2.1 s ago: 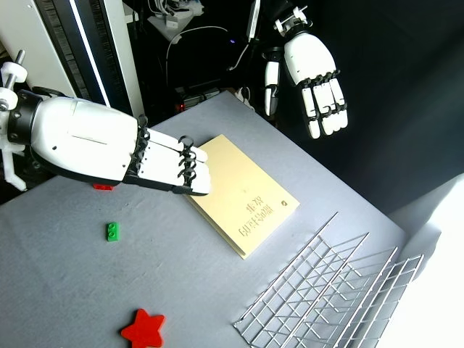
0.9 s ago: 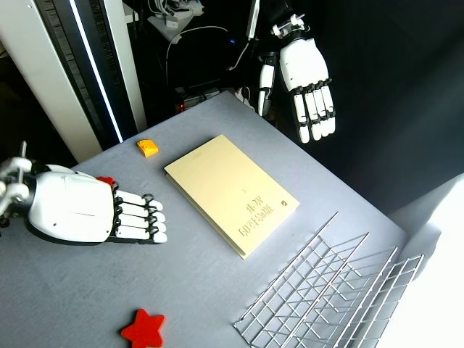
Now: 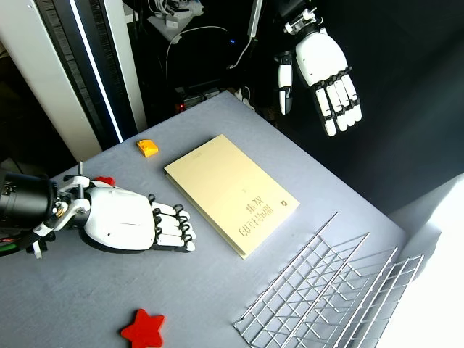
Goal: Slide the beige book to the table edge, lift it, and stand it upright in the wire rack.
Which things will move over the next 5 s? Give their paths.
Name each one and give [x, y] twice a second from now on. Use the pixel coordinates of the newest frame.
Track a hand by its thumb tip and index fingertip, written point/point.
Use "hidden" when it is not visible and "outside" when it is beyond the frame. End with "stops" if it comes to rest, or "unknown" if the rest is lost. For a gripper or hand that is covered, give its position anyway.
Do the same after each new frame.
beige book: [232, 193] [232, 193] [235, 191] [242, 186] [249, 181] [254, 177] [257, 175] [259, 174] [262, 172] [269, 168] [274, 164]
left robot hand: [138, 199]/[189, 215] [151, 194]/[201, 212] [157, 188]/[205, 207] [171, 181]/[215, 200] [182, 176]/[223, 194] [188, 166]/[226, 182] [191, 164]/[229, 181] [195, 163]/[231, 180] [200, 161]/[235, 178] [208, 158]/[243, 175] [216, 156]/[250, 171]
right robot hand: [283, 114]/[332, 136] [294, 110]/[345, 127] [281, 112]/[328, 136] [291, 114]/[338, 141] [289, 117]/[335, 146] [292, 118]/[338, 145] [295, 119]/[341, 145] [298, 120]/[344, 146] stops

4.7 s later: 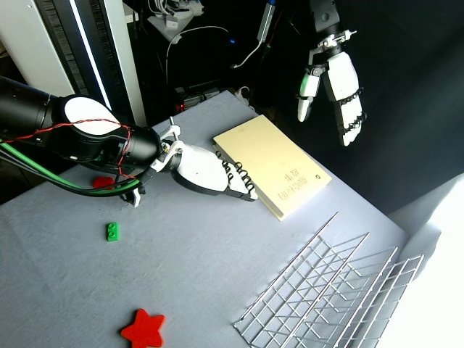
beige book: [271, 166] [277, 163] [282, 159] [283, 159] [284, 159] [285, 159] stops
left robot hand: [212, 157]/[246, 174] [219, 154]/[253, 170] [228, 151]/[260, 168] [231, 157]/[262, 174] [236, 161]/[266, 178] [240, 162]/[271, 178] [241, 160]/[273, 177] [240, 157]/[272, 174] [239, 154]/[270, 170] stops
right robot hand: [301, 121]/[346, 146] [301, 121]/[347, 145] [303, 122]/[349, 144] [306, 122]/[352, 144] [307, 122]/[354, 144] [309, 122]/[355, 143] [310, 123]/[356, 143] stops

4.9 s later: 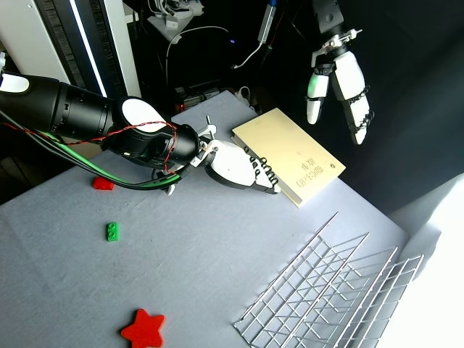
left robot hand: [239, 153]/[270, 168] [239, 153]/[270, 168] [242, 155]/[273, 169] [245, 156]/[276, 171] [248, 158]/[279, 174] [251, 158]/[281, 173] [248, 157]/[279, 173] [244, 156]/[274, 172] [239, 155]/[270, 171] [208, 158]/[250, 182] [171, 162]/[227, 195]
right robot hand: [312, 123]/[359, 144] [314, 124]/[361, 144] [315, 124]/[362, 144] [315, 124]/[362, 144] [315, 125]/[362, 144] [315, 125]/[362, 144] [313, 125]/[358, 144] [312, 125]/[353, 145] [310, 125]/[348, 145] [309, 130]/[345, 149] [309, 136]/[344, 155]

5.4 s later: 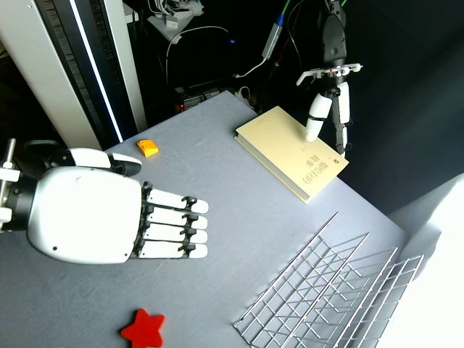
beige book: [291, 154] [290, 155] [290, 155] [287, 153] [287, 151] [300, 153] [314, 156] [337, 156] [366, 154] [397, 151] [429, 145]
left robot hand: [141, 166]/[208, 207] [139, 164]/[208, 203] [137, 162]/[208, 200] [135, 161]/[206, 198] [134, 160]/[205, 197] [133, 160]/[204, 196] [133, 159]/[203, 195] [132, 158]/[203, 194] stops
right robot hand: [309, 141]/[342, 159] [308, 145]/[341, 160] [306, 148]/[338, 160] [301, 146]/[332, 159] [302, 145]/[332, 160] [314, 147]/[349, 162] [327, 148]/[365, 164] [345, 142]/[391, 154] [366, 130]/[424, 136] [393, 119]/[449, 122] [428, 107]/[463, 116]

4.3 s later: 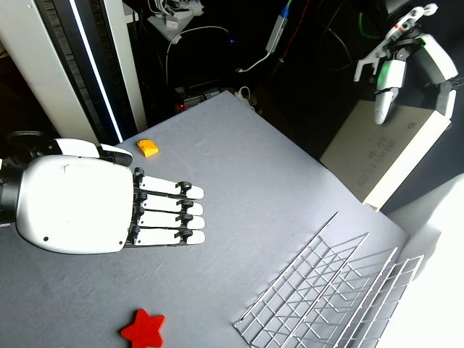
beige book: [384, 153] [416, 147] [429, 149] [430, 153] [421, 163] [415, 172] [413, 186] [411, 202] [406, 217] [399, 229] [393, 238]
right robot hand: [378, 123]/[443, 125] [414, 112]/[458, 118] [426, 111]/[463, 123] [431, 106]/[463, 125] [422, 113]/[463, 134] [411, 123]/[463, 144] [411, 134]/[463, 157] [411, 146]/[463, 171] [404, 155]/[463, 184] [390, 167]/[458, 198] [380, 177]/[452, 208]

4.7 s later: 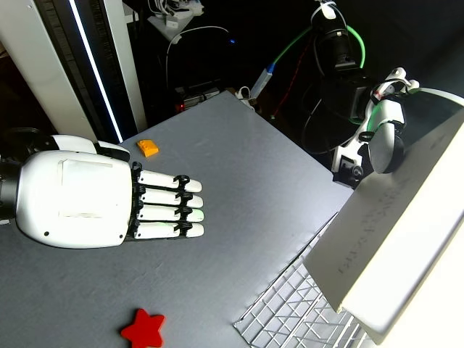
beige book: [396, 234] [391, 241] [386, 247] [378, 253] [369, 258] [364, 261] [368, 261] [359, 256] [349, 249] [347, 242] [344, 235]
left robot hand: [130, 154]/[202, 186] [130, 153]/[202, 186] [130, 151]/[202, 185] [130, 150]/[202, 184] [129, 149]/[202, 184] [131, 147]/[203, 182] stops
right robot hand: [384, 173]/[455, 203] [377, 180]/[450, 211] [370, 188]/[444, 218] [363, 195]/[436, 226] [355, 201]/[427, 235] [350, 205]/[422, 241] [352, 204]/[426, 242] [365, 200]/[432, 251] [376, 194]/[439, 258] [374, 172]/[447, 251] [371, 150]/[454, 244]

